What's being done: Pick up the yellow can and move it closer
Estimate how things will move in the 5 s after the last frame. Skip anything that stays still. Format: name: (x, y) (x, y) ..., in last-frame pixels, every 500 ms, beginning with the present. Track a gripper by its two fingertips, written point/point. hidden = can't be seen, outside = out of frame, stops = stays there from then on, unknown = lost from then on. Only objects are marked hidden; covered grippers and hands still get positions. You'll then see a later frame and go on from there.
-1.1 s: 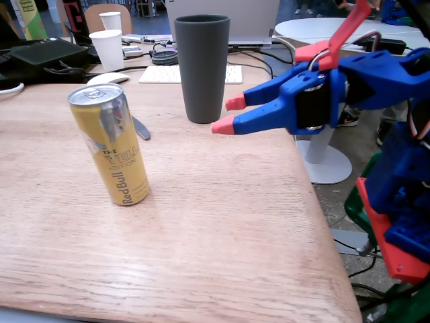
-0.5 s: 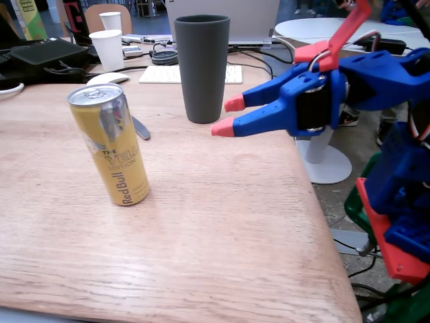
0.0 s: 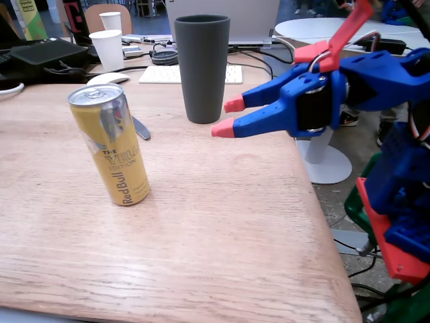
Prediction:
yellow Red Bull can: (112, 144) (112, 144) (112, 144) (112, 144) (112, 144) (109, 146) (102, 150) (103, 150) (130, 126) (173, 83) (207, 82)
gripper: (218, 124)/(222, 119) (220, 138)/(224, 133) (203, 117)/(214, 103) (191, 136)/(206, 117) (131, 136)/(154, 119) (94, 137)/(122, 120) (71, 157)/(100, 135) (66, 160)/(82, 148) (95, 137)/(109, 126) (133, 61)/(144, 56) (177, 83)/(187, 77)

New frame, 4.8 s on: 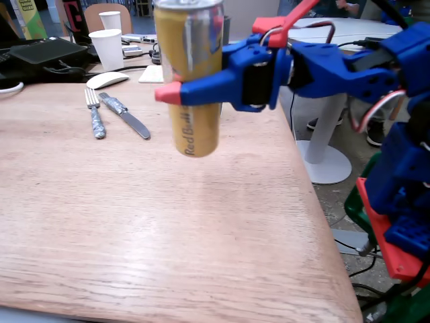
yellow Red Bull can: (192, 73) (229, 95) (250, 148) stops
gripper: (159, 64)/(170, 59) (200, 99)/(207, 92) (227, 150)/(232, 139) stops

